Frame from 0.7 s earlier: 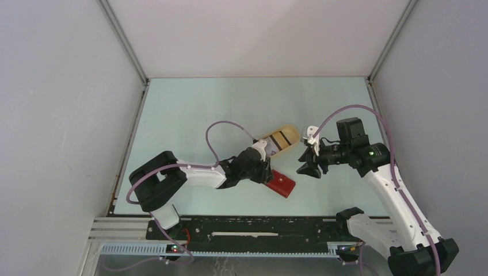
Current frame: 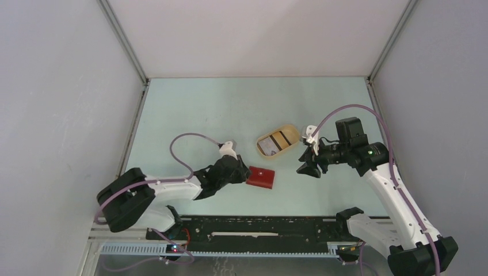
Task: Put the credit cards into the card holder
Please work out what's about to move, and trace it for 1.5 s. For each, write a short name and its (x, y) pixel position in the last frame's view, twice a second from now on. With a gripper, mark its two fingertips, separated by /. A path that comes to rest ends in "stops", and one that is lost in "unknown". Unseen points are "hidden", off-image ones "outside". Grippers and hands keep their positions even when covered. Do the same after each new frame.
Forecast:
robot's left gripper: (247, 172)/(251, 171) (225, 154)/(244, 157) (211, 144)/(230, 150) (210, 146)/(230, 153)
robot's right gripper: (297, 171)/(299, 160) (314, 151)/(329, 135) (321, 136)/(340, 126) (321, 134)/(341, 126)

